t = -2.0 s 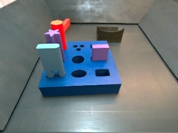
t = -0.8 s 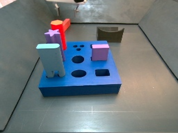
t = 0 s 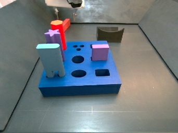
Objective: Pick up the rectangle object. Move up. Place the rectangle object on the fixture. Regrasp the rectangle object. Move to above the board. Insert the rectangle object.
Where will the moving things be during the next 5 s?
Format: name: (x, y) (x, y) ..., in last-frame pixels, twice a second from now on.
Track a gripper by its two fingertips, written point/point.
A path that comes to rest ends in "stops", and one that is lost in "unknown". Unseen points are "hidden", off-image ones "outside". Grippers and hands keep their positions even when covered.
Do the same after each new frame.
red rectangular block: (64, 26) (64, 26) (65, 26) (65, 26) (65, 26) (65, 25) (64, 22) (63, 17) (62, 12) (61, 6) (67, 4)
gripper: (74, 21)/(60, 19) (76, 22)/(63, 20) (77, 26)/(64, 24) (72, 27)/(64, 26) (71, 27)/(65, 26) (71, 26)/(65, 25) (71, 22)/(65, 21) (70, 18)/(65, 17) (70, 12)/(64, 12) (70, 6)/(64, 6) outside

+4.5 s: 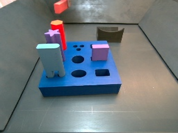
red rectangular block: (61, 6) (67, 4) (72, 2) (78, 0) (85, 0) (93, 1) (99, 0) (104, 0) (110, 0) (112, 1) (112, 14)
gripper: (70, 6)/(64, 6) outside outside outside outside outside/(88, 0) (101, 1)/(93, 1) (107, 2)/(98, 1) (113, 2)/(105, 1) (115, 7)/(107, 7) (114, 22)/(106, 22)

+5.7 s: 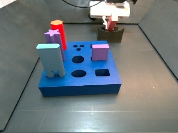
gripper: (114, 31)/(107, 31) (119, 25)/(103, 25) (122, 12)/(105, 12) (128, 2)/(108, 1) outside outside outside outside outside outside (124, 12)/(105, 11)

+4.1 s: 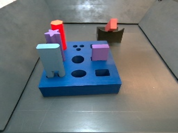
red rectangular block: (111, 26) (111, 26) (111, 26) (111, 25) (112, 20) (114, 5) (115, 0) hidden hidden hidden (86, 0)
gripper: outside outside (124, 15)/(105, 15) (121, 27)/(104, 27) (118, 19)/(110, 19) (120, 3)/(112, 3) outside outside outside outside outside

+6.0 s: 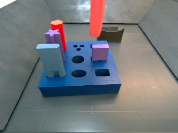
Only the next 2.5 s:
red rectangular block: (97, 12) (97, 25) (96, 37) (98, 47) (107, 49) (107, 57)
gripper: outside (107, 8)/(93, 5) (103, 30)/(93, 25) (101, 40)/(95, 34) (109, 42)/(105, 36) (110, 53)/(107, 45)

